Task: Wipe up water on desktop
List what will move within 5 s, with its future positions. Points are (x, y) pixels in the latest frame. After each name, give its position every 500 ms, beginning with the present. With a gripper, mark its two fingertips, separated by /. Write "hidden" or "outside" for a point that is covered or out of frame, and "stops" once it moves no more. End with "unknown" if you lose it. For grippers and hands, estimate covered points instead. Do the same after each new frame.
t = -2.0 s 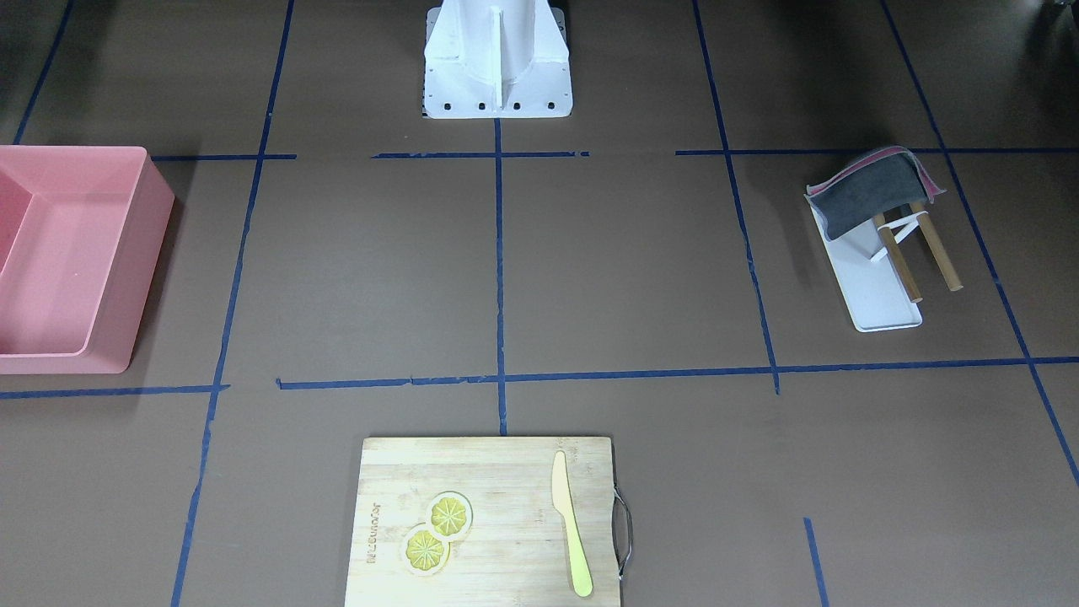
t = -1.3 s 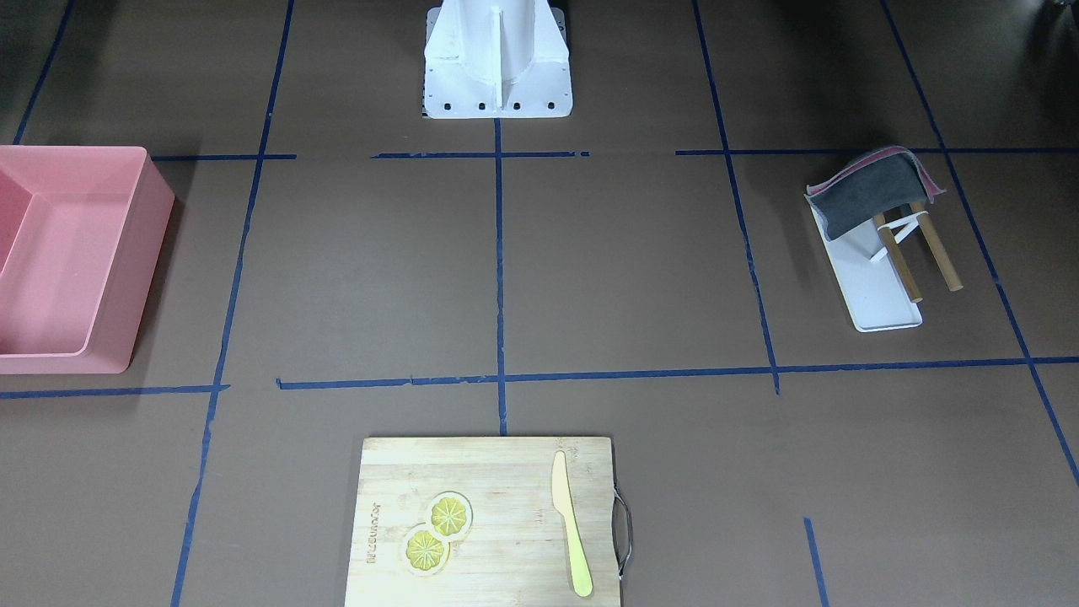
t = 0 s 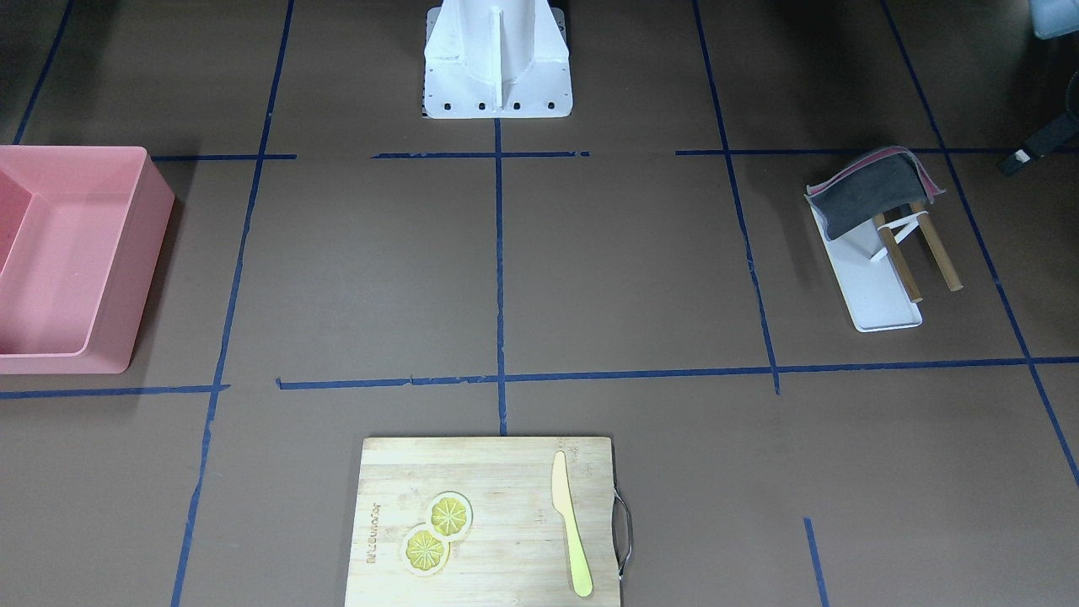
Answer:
robot's left gripper: (1033, 156)/(1005, 170) (977, 169)/(953, 185) (939, 169)/(913, 185) (928, 169)/(905, 184) (919, 172)/(904, 182) (918, 170)/(904, 180) (915, 172)/(905, 179) (912, 174)/(907, 177) (907, 171)/(906, 171) (911, 159)/(910, 159) (921, 145)/(920, 146)

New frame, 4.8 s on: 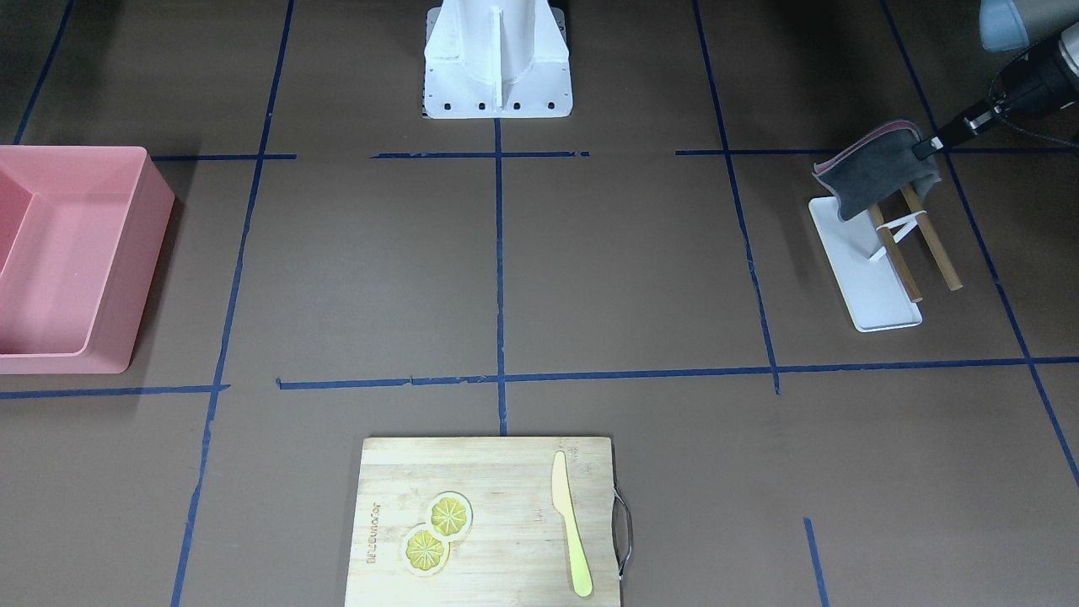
grey cloth with pink edge: (875, 169) (853, 173) (831, 177) (784, 192) (711, 218) (638, 245) (578, 235) (528, 223) (507, 214) (485, 205) (477, 202)
robot's left gripper: (917, 154)/(916, 154) (921, 137)/(920, 138) (900, 141)/(899, 142) (821, 165)/(820, 167) (742, 190)/(740, 192) (670, 228)/(668, 229) (608, 236)/(607, 237) (541, 207)/(539, 209) (501, 192)/(499, 194) stops
robot's right gripper: outside outside outside (86, 334)/outside (301, 268)/(231, 327) (420, 200)/(366, 255) (463, 179)/(413, 229) (481, 170)/(431, 217) (485, 168)/(438, 212) (487, 170)/(448, 207) (469, 189)/(466, 192)

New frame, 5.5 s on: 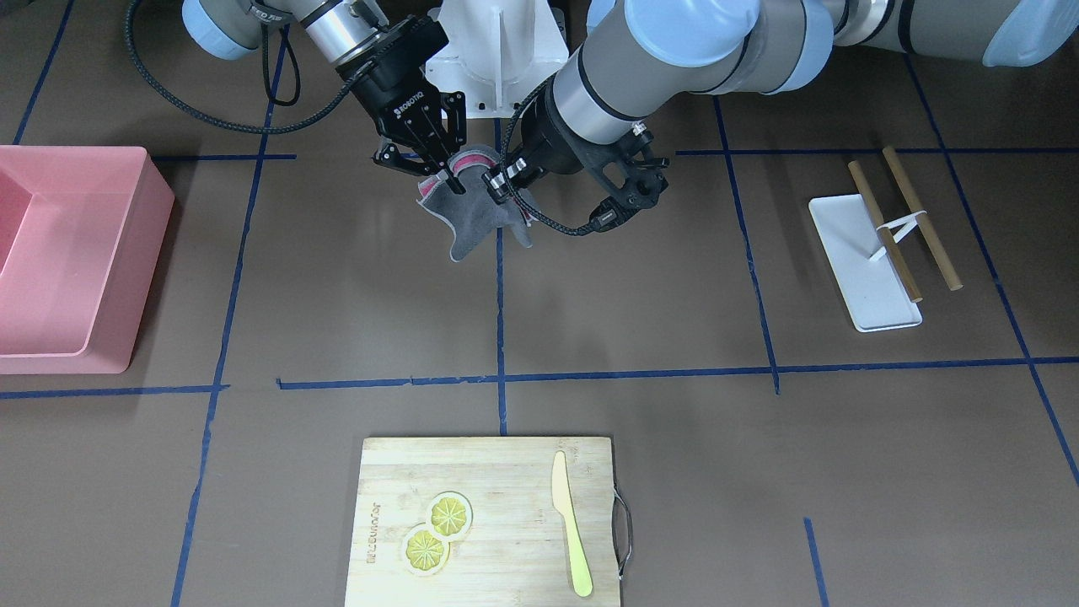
grey cloth with pink edge: (474, 202) (457, 214) (435, 227) (316, 243) (296, 255) (285, 266) (273, 276) (306, 259) (348, 237) (349, 242) (324, 265)
robot's left gripper: (501, 192)/(496, 195) (533, 175)/(484, 207) (596, 174)/(548, 209) (709, 155)/(666, 184) (862, 115)/(814, 135) (943, 116)/(896, 135) (960, 117)/(913, 136) (969, 115)/(924, 135) (977, 114)/(932, 133) (1016, 120)/(969, 138) outside/(1038, 143)
robot's right gripper: (468, 186)/(465, 188) (463, 190)/(460, 192) (395, 218)/(391, 220) (307, 229)/(303, 229) (241, 233)/(237, 234) (224, 242)/(221, 243) (263, 258)/(261, 259) (303, 245)/(300, 246) (348, 210)/(345, 212) (386, 189)/(383, 190) (366, 212)/(364, 214)

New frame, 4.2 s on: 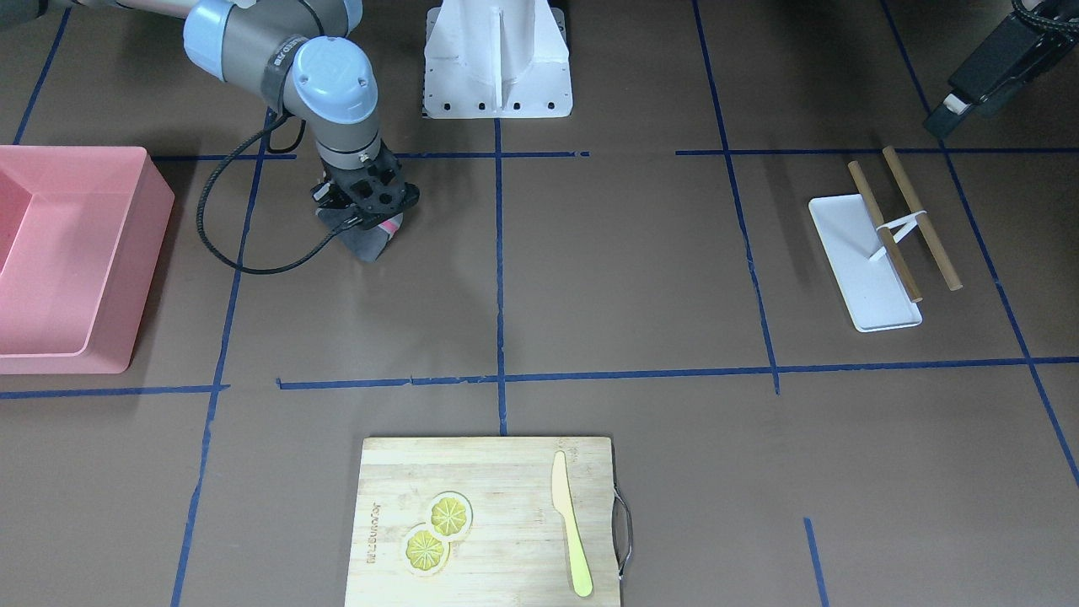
grey cloth with pink edge: (364, 228) (339, 251) (314, 275) (289, 298) (317, 286) (349, 271) (366, 259) (271, 264) (175, 269) (101, 271) (70, 263)
robot's left gripper: (979, 113)/(936, 133) (1055, 127)/(1001, 144) outside/(1055, 139) outside/(1069, 134) outside/(1072, 134) outside/(1077, 137) outside outside outside outside outside
robot's right gripper: (365, 199)/(362, 200) (387, 190)/(384, 192) (340, 236)/(337, 237) (246, 295)/(243, 296) (229, 307)/(225, 308) (310, 261)/(307, 262) (388, 215)/(385, 217) (401, 196)/(399, 198) (271, 219)/(267, 220) (37, 226)/(32, 227) outside

